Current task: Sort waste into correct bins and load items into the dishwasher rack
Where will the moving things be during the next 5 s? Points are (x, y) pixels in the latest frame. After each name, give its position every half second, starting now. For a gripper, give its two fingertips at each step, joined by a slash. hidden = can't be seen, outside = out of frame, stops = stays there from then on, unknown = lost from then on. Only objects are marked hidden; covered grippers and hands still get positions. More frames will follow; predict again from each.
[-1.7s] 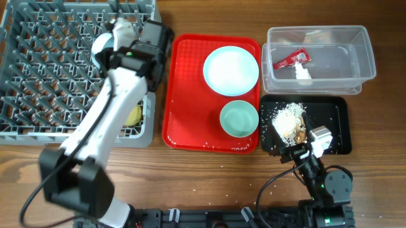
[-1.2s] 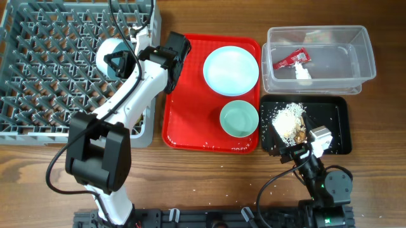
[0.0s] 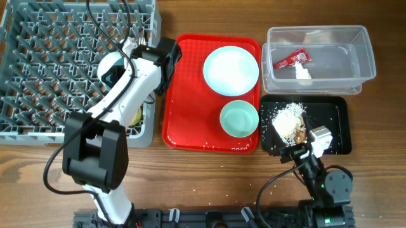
light blue bowl: (114, 70) (115, 69) (113, 68) (104, 65) (107, 67) (111, 67) (116, 66) (122, 68) (134, 80) stops
robot's left gripper: (104, 79)/(110, 79) (107, 78)/(107, 78) (108, 79)/(108, 79) (91, 72)/(91, 72) (98, 75)/(98, 75) (98, 72)/(98, 72) (103, 68)/(103, 68) (103, 80)/(119, 80) (125, 71)/(145, 64) (219, 112)/(233, 115) (220, 120)/(220, 120)

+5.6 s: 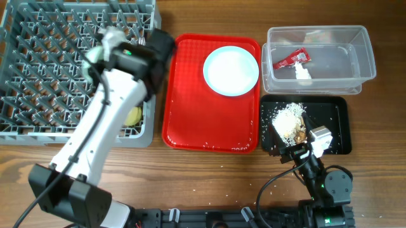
mint green bowl: (96, 63) (88, 65) hidden hidden (115, 78) (115, 78) (115, 78) hidden (115, 78) stops
light blue plate: (231, 71) (231, 71) (231, 71) (231, 71) (231, 71) (231, 71) (204, 86) hidden (63, 53) (79, 72) (74, 72)
robot's left gripper: (88, 72)/(88, 72) (75, 65)/(75, 65) (81, 68)/(82, 68) (87, 71)/(109, 75) (151, 59)/(176, 56) (203, 83)/(213, 80) (179, 89)/(179, 89) (57, 56)/(57, 56) (46, 51)/(46, 51) (46, 55)/(46, 55) (39, 41)/(39, 41)

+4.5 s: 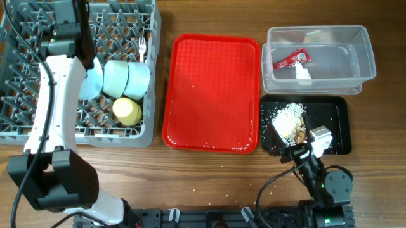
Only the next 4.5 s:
light blue plate: (80, 73) (73, 72) hidden hidden (76, 63) stops
robot's left gripper: (46, 55)/(46, 55) (39, 41)/(39, 41) (20, 31)/(59, 44) (97, 69)/(141, 72) (140, 90)/(180, 94) (119, 72)/(158, 83) (132, 116)/(164, 129) (140, 121)/(170, 132) stops

